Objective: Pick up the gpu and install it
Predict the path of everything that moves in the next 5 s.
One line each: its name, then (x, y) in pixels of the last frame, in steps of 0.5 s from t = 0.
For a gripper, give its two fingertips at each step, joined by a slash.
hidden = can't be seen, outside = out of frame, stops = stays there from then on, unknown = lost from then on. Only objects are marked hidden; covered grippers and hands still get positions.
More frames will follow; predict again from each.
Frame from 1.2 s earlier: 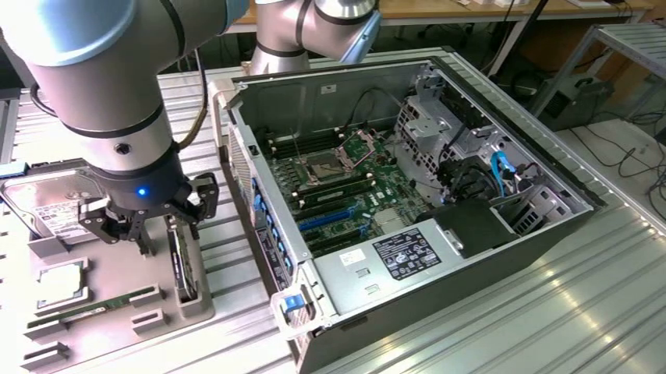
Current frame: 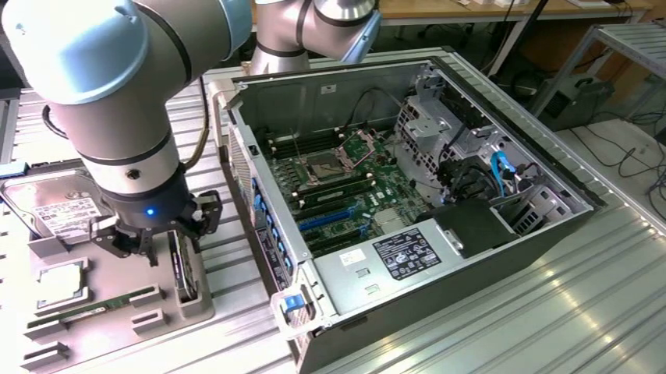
gripper: (197, 248)/(154, 261) (191, 253)/(163, 261) (186, 256)/(172, 260) (186, 256)/(172, 260) (186, 256)/(173, 260) (186, 256)/(172, 260) (190, 256)/(170, 261) (191, 259)/(171, 265) (194, 262)/(174, 268) stops

